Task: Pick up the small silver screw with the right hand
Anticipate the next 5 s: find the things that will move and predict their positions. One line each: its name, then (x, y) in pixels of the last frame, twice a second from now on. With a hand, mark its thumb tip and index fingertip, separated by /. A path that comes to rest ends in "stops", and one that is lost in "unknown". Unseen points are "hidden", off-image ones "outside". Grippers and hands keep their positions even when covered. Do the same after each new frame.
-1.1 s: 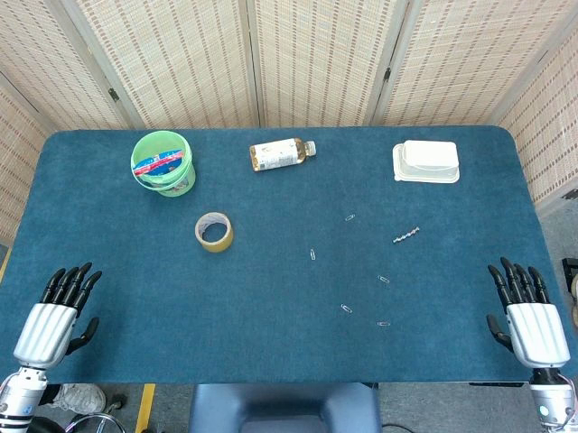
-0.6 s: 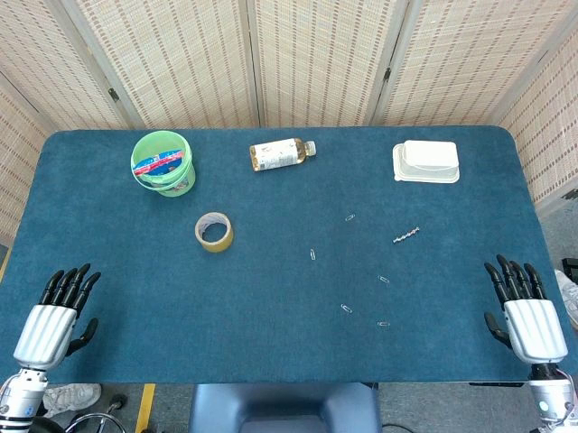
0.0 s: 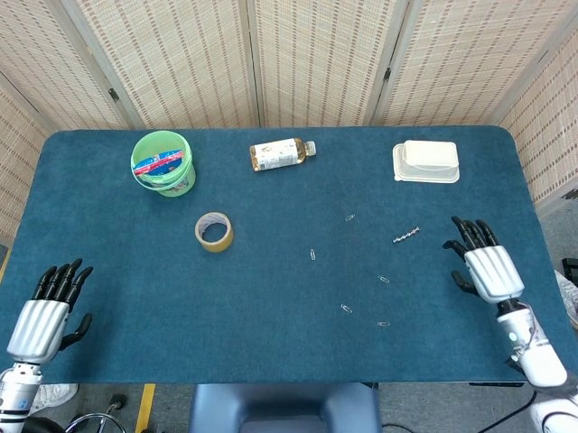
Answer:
small silver screw: (406, 235) (406, 235) (406, 235) (406, 235) (407, 235) (407, 235) (406, 234) (401, 234) (388, 245) (373, 272) (388, 282)
right robot hand: (453, 272)/(443, 246) (421, 250)/(414, 232) (402, 244)/(396, 236) (400, 242)/(396, 236) (399, 242)/(396, 237) (398, 242)/(395, 237) (398, 239)/(395, 234) (397, 236)/(394, 232) (390, 247)/(386, 242) (377, 275)/(373, 269) (392, 286)/(388, 280)

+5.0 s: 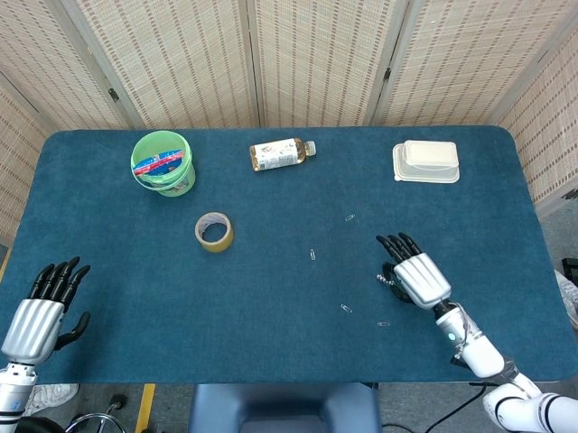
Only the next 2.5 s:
small silver screw: (388, 282) (391, 281) (398, 272) (419, 269) (441, 275) (446, 278)
silver paper clip: (384, 280) (384, 277) (390, 269) (412, 264) (434, 272) (438, 277)
right robot hand: (392, 286)/(388, 280) (395, 285)/(392, 279) (403, 278)/(400, 272) (425, 277)/(423, 270) (448, 282)/(445, 273) (452, 282)/(448, 271)

